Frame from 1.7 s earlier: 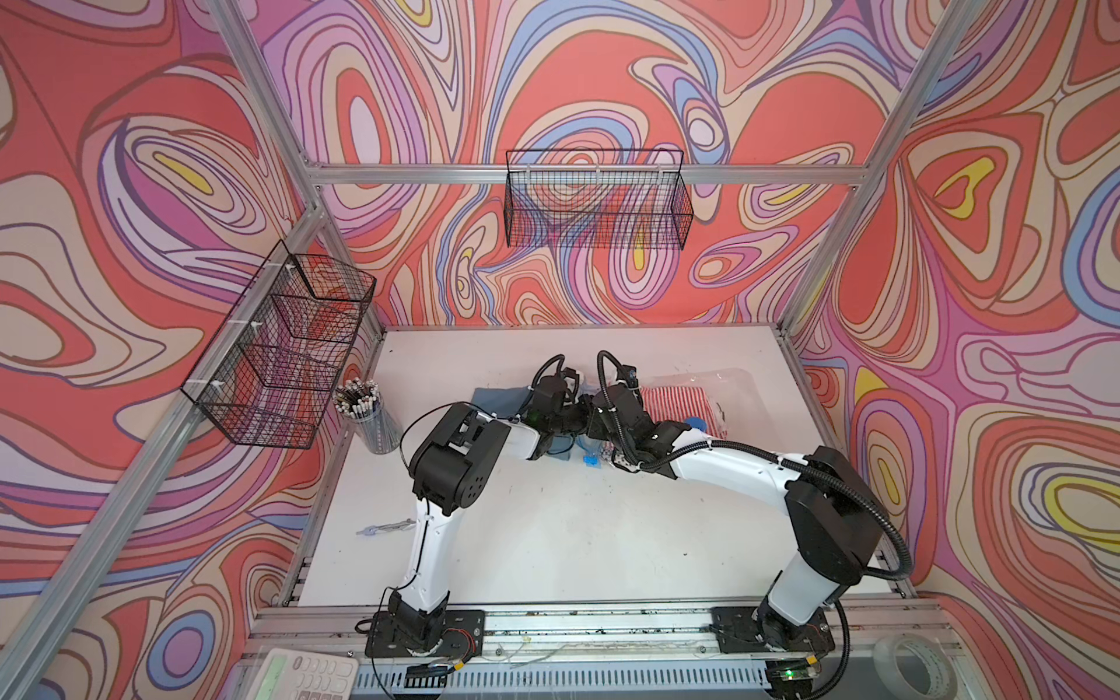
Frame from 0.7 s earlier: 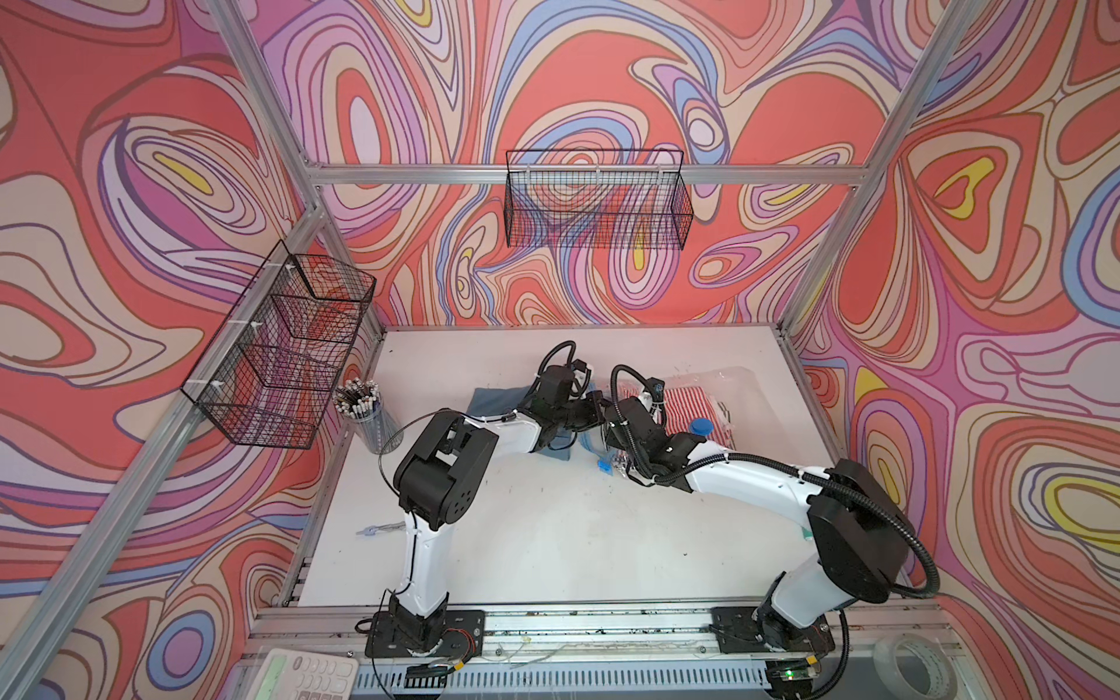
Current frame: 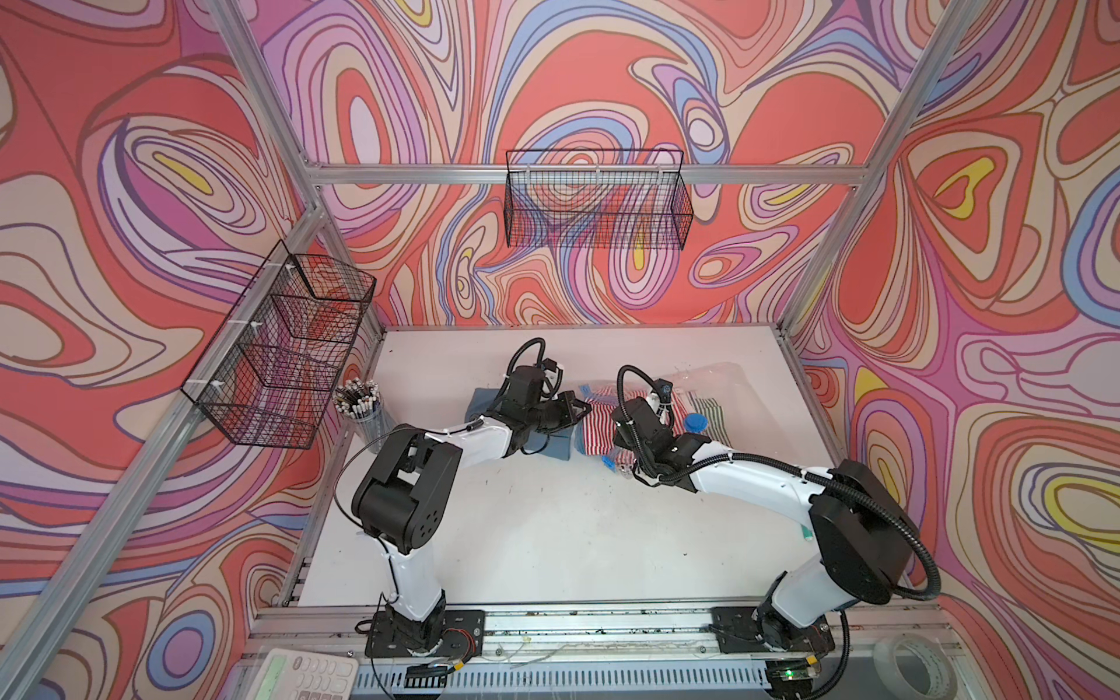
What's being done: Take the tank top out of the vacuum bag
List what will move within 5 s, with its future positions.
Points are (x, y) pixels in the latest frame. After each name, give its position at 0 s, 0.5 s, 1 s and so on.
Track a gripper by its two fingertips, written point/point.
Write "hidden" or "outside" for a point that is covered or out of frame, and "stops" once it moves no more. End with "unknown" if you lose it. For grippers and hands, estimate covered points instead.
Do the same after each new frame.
red-and-white striped tank top: (639, 422) (635, 422) (631, 423) (627, 423) (617, 422) (602, 419) (596, 418) (581, 417) (566, 415) (553, 414) (541, 413)
left gripper: (590, 411)/(588, 406) (586, 413)/(584, 407) (583, 414)/(581, 409) (577, 415)/(575, 409) (566, 412)/(564, 407) (550, 411)/(549, 406) (545, 411)/(543, 406) (530, 407)/(528, 402) (516, 405)/(514, 399) (508, 398)/(506, 392) (502, 390)/(500, 384)

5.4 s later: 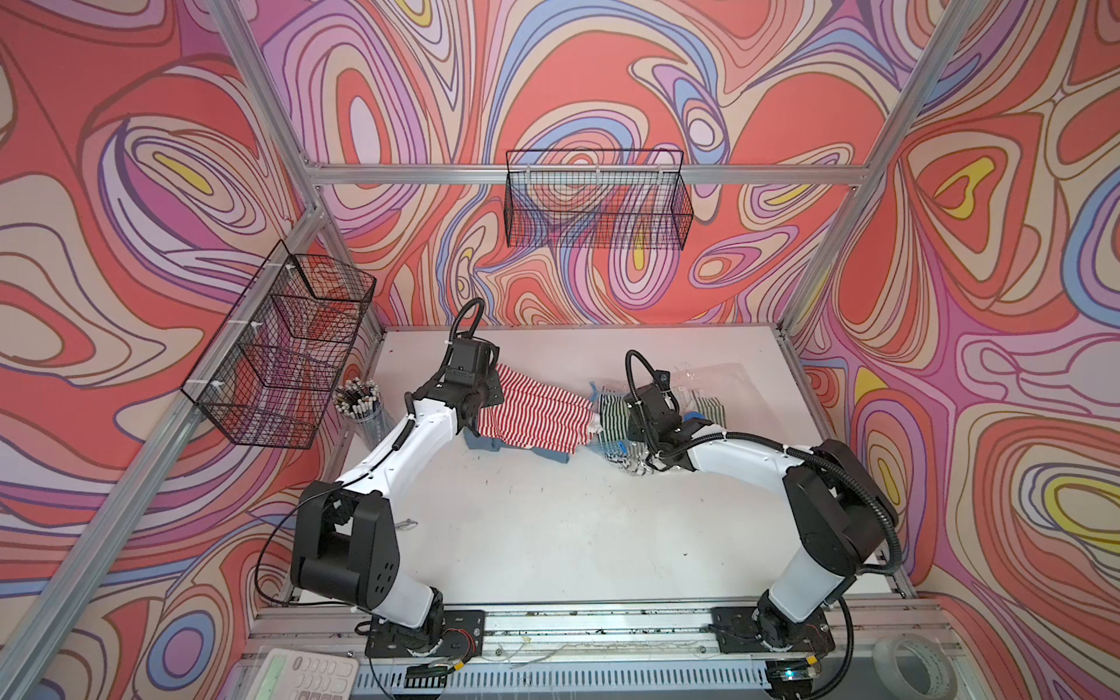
left gripper: (499, 387)/(497, 381) (495, 389)/(493, 383) (488, 407)/(492, 399) (492, 412)/(506, 399) (519, 411)/(534, 391) (551, 442)/(557, 419) (555, 460)/(557, 437) (559, 458)/(558, 435) (584, 442)/(579, 425) (620, 433)/(616, 417) (629, 427)/(625, 413)

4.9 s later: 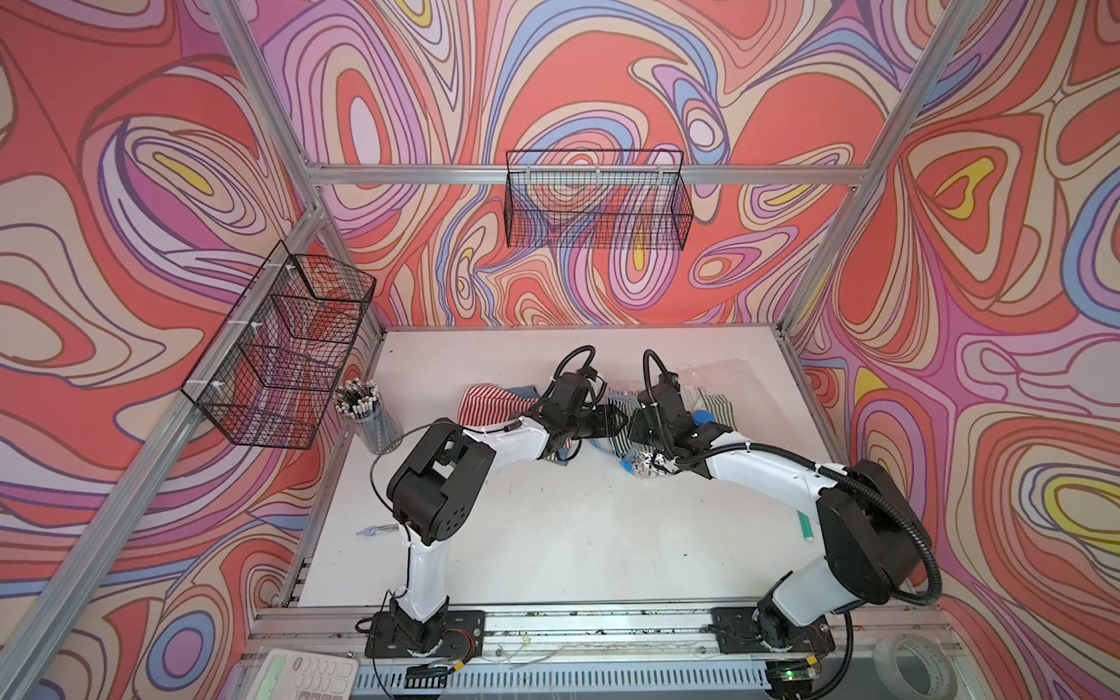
green-and-white striped tank top: (670, 420) (670, 420) (670, 420) (674, 422) (677, 422) (677, 422) (667, 427) (657, 428) (640, 430) (616, 427) (590, 419)
left gripper: (628, 427)/(625, 413) (630, 427)/(627, 413) (630, 427)/(627, 412) (636, 424)/(633, 411) (640, 430)/(639, 420) (638, 423)/(636, 418) (632, 418)/(630, 413) (615, 416)/(613, 411) (595, 416)/(593, 411) (577, 413)/(575, 407) (556, 405)/(555, 400)

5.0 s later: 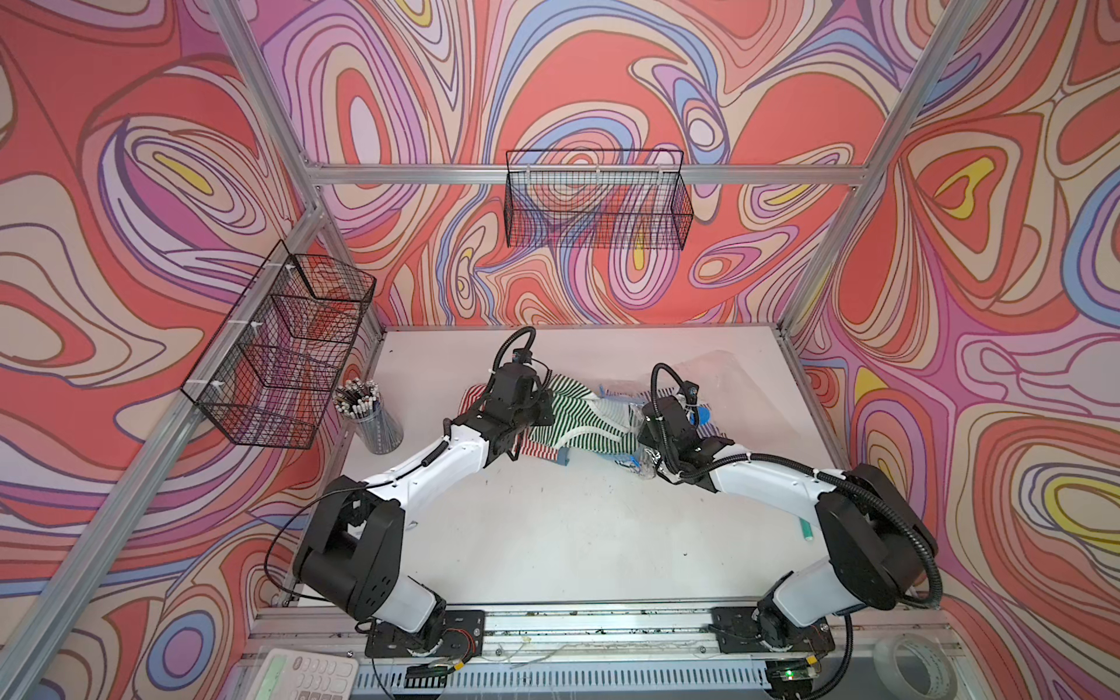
green-and-white striped tank top: (588, 418) (571, 416) (548, 411) (534, 411) (523, 411) (518, 414) stops
left gripper: (555, 404)/(553, 399) (539, 402)/(538, 397) (518, 394)/(516, 389) (499, 390)/(498, 385) (486, 389)/(484, 383) (480, 389)/(478, 384) (474, 391)/(471, 383) (482, 396)/(473, 377) (517, 399)/(511, 377) (553, 404)/(553, 381) (581, 424)/(583, 406)
right gripper: (639, 436)/(641, 430) (637, 432)/(639, 427) (635, 427)/(637, 422) (631, 422)/(633, 416) (627, 418)/(628, 413) stops

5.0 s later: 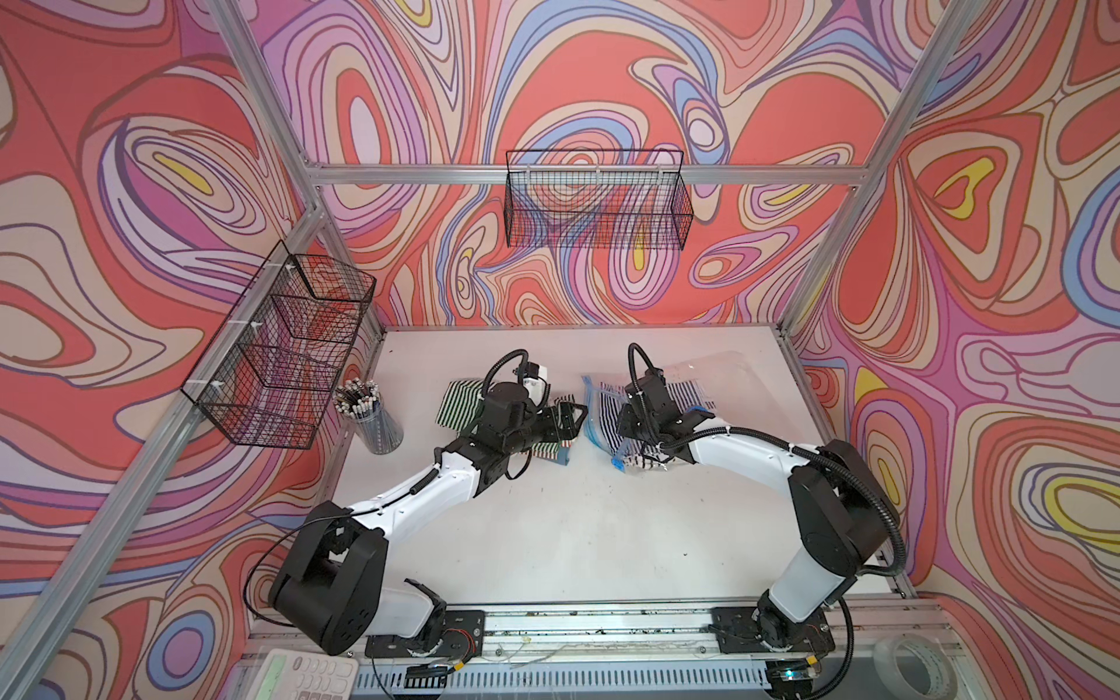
left gripper: (583, 425)/(585, 408) (588, 436)/(590, 422) (598, 433)/(598, 420) (608, 430)/(607, 417) (616, 423)/(614, 411) (616, 422)/(614, 412) (618, 423)/(616, 416) (616, 420)/(614, 415) (615, 417)/(614, 412) (611, 412)/(609, 406) (592, 413)/(590, 407)

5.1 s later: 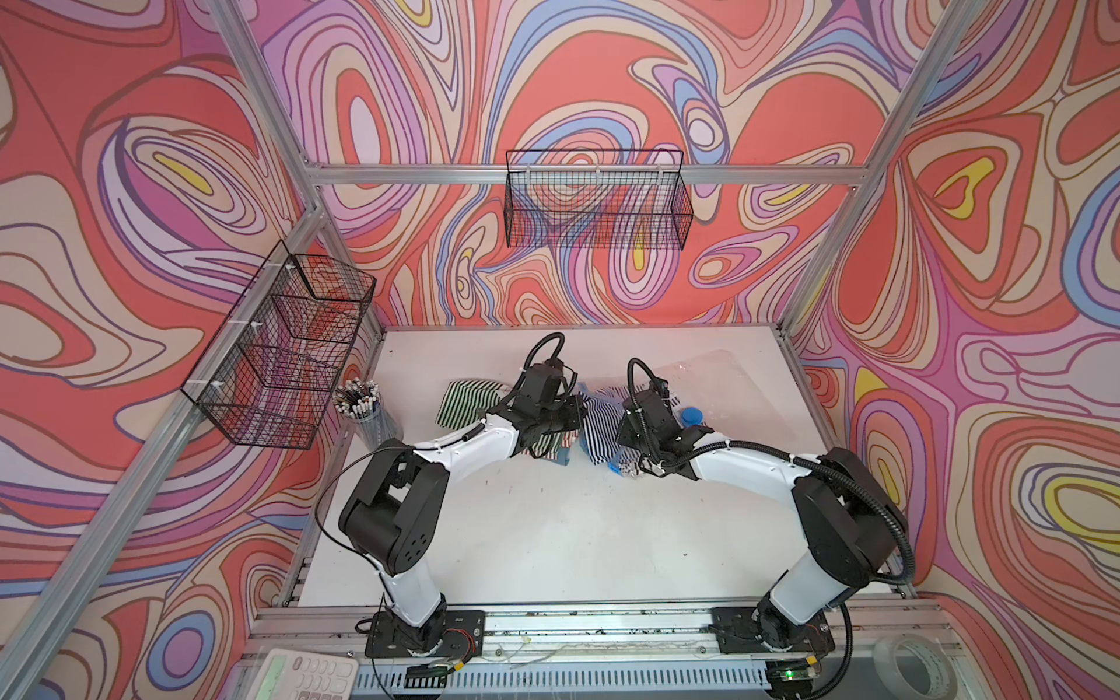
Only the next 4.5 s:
navy-and-white striped tank top: (633, 427) (632, 427) (632, 428) (632, 429) (632, 429) (625, 427) (610, 423) (598, 419) (583, 413) (573, 409)
left gripper: (586, 413)/(585, 408) (586, 415)/(585, 408) (593, 428)/(592, 413) (600, 436)/(599, 420) (597, 422)/(595, 416) (586, 415)/(585, 409) (577, 405)/(575, 400) (572, 392)/(570, 387) (563, 379)/(561, 374) (556, 371)/(554, 366)

